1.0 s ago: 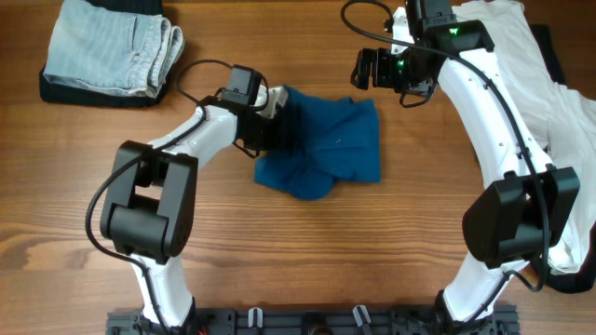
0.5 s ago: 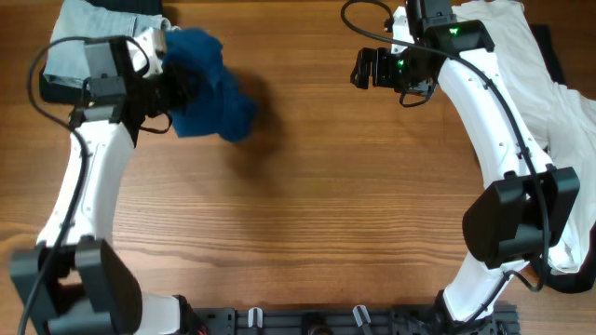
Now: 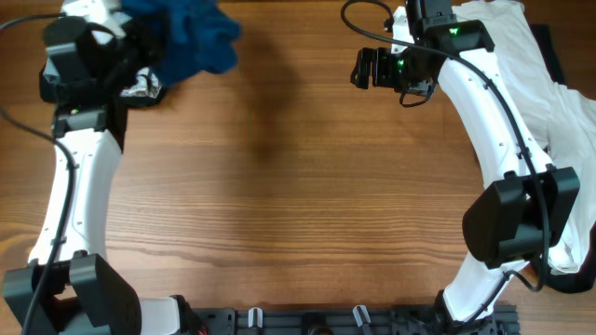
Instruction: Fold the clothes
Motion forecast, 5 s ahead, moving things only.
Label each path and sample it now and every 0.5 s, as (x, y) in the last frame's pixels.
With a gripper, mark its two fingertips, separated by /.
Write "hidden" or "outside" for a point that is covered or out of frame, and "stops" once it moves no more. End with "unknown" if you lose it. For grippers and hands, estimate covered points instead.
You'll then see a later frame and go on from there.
blue garment: (182, 33) (114, 27) (103, 44) (103, 50) stops
robot's left gripper: (153, 14)/(156, 12) (80, 6)/(81, 4) (102, 68)/(104, 57) (69, 101)/(82, 75) (56, 29)/(105, 21) (87, 63)/(129, 56) (45, 28)/(102, 22) stops
robot's right gripper: (353, 79)/(395, 84) (354, 82)/(396, 87) (354, 83)/(396, 88) (353, 79)/(395, 84) (351, 69)/(393, 71) (353, 71)/(395, 69) (411, 35)/(474, 25) (412, 34)/(476, 21) (415, 148)/(469, 135) (411, 174)/(462, 162) (410, 178)/(460, 166)

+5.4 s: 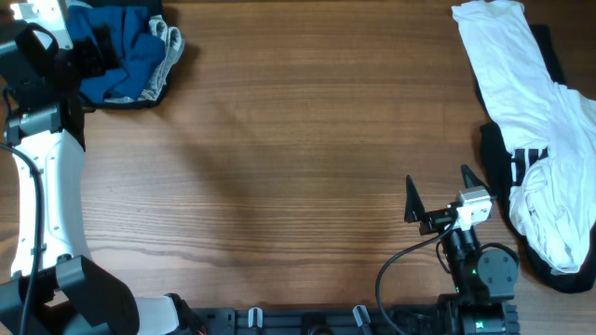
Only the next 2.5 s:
robot's left gripper: (50, 33)/(105, 27) (73, 70)/(137, 70) (142, 165)/(195, 170) (150, 175)/(202, 181) stops

